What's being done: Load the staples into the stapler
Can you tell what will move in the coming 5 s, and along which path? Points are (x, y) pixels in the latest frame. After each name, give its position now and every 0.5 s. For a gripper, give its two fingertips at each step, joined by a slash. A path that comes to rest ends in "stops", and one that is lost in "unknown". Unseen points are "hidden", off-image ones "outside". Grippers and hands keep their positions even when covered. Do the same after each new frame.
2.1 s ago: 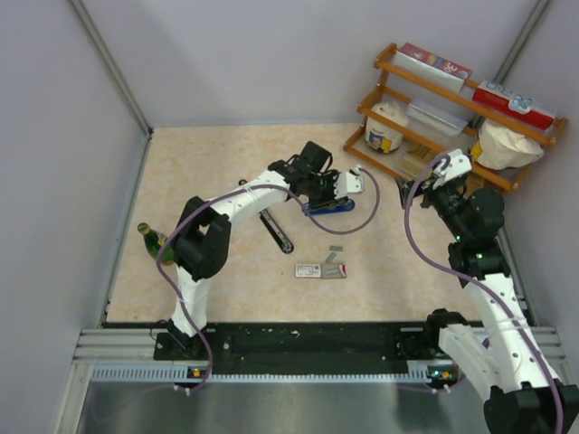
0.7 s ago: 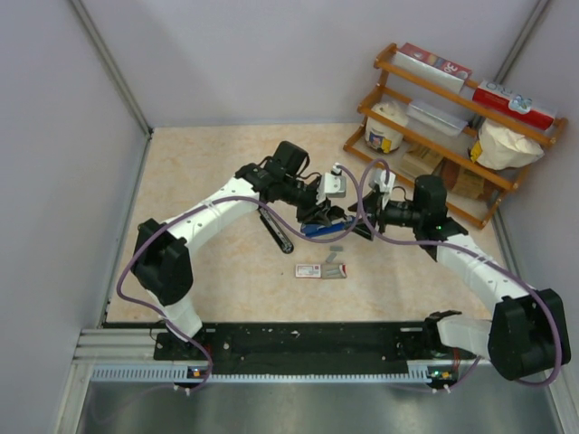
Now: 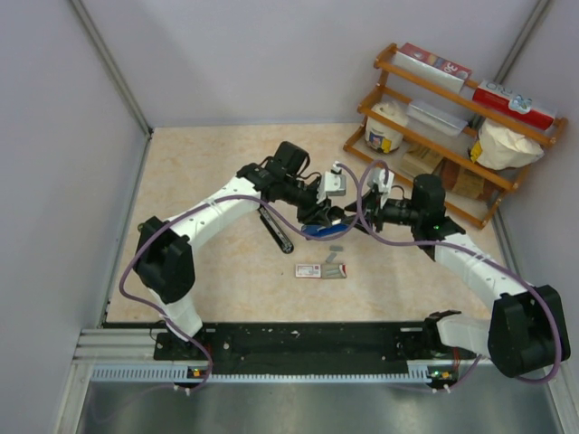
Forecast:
blue stapler: (328, 228) (329, 226) (329, 218) (332, 213) (338, 216) (347, 217) (349, 218) (350, 227) (351, 231) stops
robot's left gripper: (332, 216)/(332, 225) (334, 212)/(334, 221) (334, 200)/(335, 207) (334, 190)/(334, 196) (327, 197)/(327, 204) (302, 187)/(305, 193) (300, 180)/(301, 182) (343, 191)/(345, 209) (356, 214)/(356, 235) (361, 218)/(360, 238) (367, 223)/(366, 235)
robot's right gripper: (341, 219)/(344, 209) (342, 225)/(344, 218) (345, 220)/(346, 215) (350, 212)/(352, 207) (354, 216)/(356, 210) (360, 218)/(362, 213) (365, 225)/(366, 220) (364, 232)/(365, 228) stops

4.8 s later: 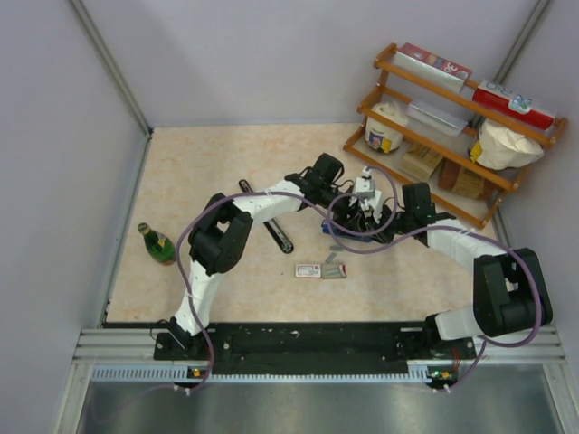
blue stapler: (347, 231) (348, 232) (347, 233) (343, 226) (342, 217) (339, 212) (337, 213) (332, 210) (317, 206) (309, 205) (308, 206)
robot's left gripper: (365, 221)/(364, 238) (367, 225)/(366, 234) (367, 226)/(366, 234) (347, 208)/(347, 217) (323, 195)/(325, 203) (297, 190)/(301, 199) (286, 193)/(286, 193) (282, 165)/(293, 187) (231, 182)/(253, 207) (208, 209)/(234, 232) (201, 225)/(228, 247)
robot's right gripper: (362, 234)/(363, 230) (363, 235)/(365, 232) (363, 235)/(365, 232) (363, 228)/(364, 224) (366, 224)/(368, 220) (374, 221)/(376, 217) (377, 227)/(378, 223) (374, 226)/(375, 222) (351, 223)/(354, 220) (344, 228)/(347, 223) (341, 236)/(346, 230)

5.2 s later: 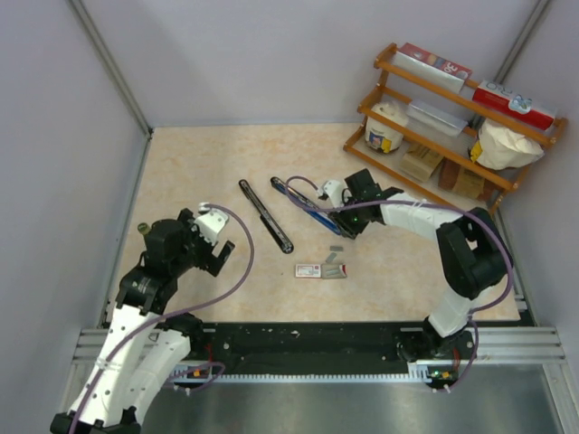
robot's left gripper: (199, 230)/(227, 251) (212, 234)/(237, 256) (215, 237)/(239, 260) stops
robot's right gripper: (343, 235)/(348, 227) (341, 231)/(347, 213) (339, 245)/(342, 229) (334, 249)/(336, 234) (335, 248)/(337, 234) (336, 250)/(337, 235) (335, 248)/(336, 238) (335, 246)/(336, 241) (335, 245)/(335, 242) (335, 246)/(336, 243) (330, 232)/(331, 230)

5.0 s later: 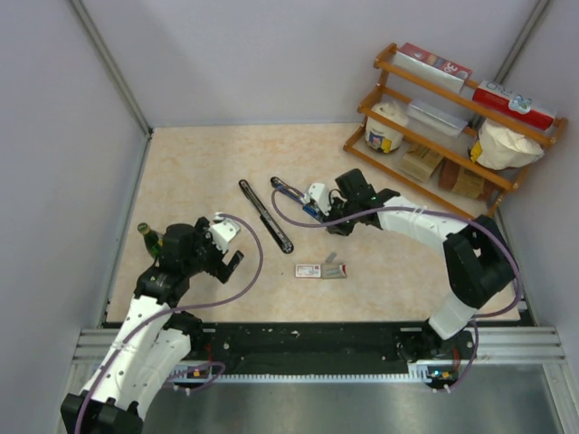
robot's right gripper: (330, 231)/(331, 228) (320, 200)/(321, 198) (327, 216)/(329, 214) (336, 211)/(338, 210) (333, 214)/(335, 212) stops

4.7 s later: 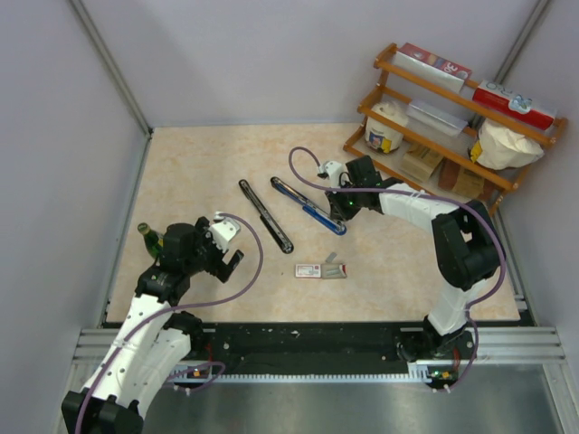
robot's right gripper: (332, 217)/(333, 215) (332, 217)/(334, 215) (332, 217)/(333, 215) (332, 218)/(333, 216) (331, 218)/(333, 216) (331, 218)/(333, 216) (331, 219)/(333, 216) (331, 220)/(334, 217) (330, 221)/(336, 215) (330, 219)/(339, 205) (331, 241)/(335, 215)

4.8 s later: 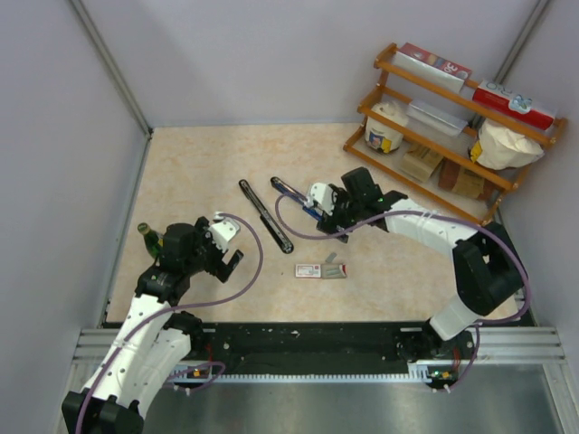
robot's right gripper: (328, 235)/(335, 211) (337, 246)/(339, 220) (340, 253)/(337, 227) (339, 255)/(336, 228) (339, 257)/(336, 228) (335, 260)/(330, 231) (335, 246)/(333, 217) (335, 234)/(337, 205) (342, 249)/(336, 220) (337, 257)/(329, 229) (332, 262)/(323, 234)

